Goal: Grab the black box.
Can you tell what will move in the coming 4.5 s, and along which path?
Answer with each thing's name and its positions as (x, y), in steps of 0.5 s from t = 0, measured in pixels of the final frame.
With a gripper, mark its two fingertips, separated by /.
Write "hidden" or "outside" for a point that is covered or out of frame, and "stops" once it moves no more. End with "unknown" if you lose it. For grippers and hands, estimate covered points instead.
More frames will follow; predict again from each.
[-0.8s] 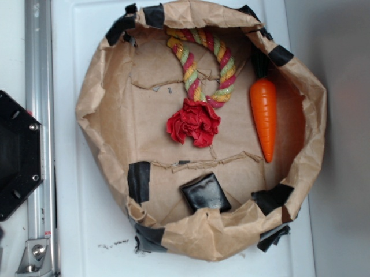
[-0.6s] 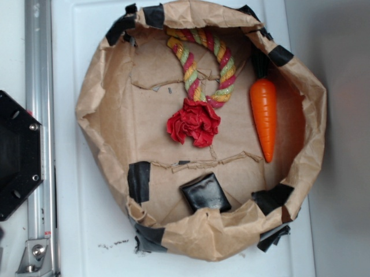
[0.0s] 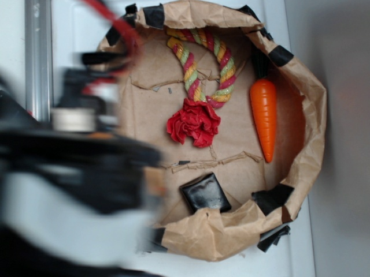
robot's right gripper: (116, 132)/(107, 210) (244, 155)/(207, 209) (226, 131)/(176, 171) (223, 142)/(180, 174) (218, 186)/(172, 209) (226, 193)/(182, 218) (217, 202)/(177, 226) (219, 199)/(183, 222) (223, 169)/(194, 206) (201, 115)/(189, 169)

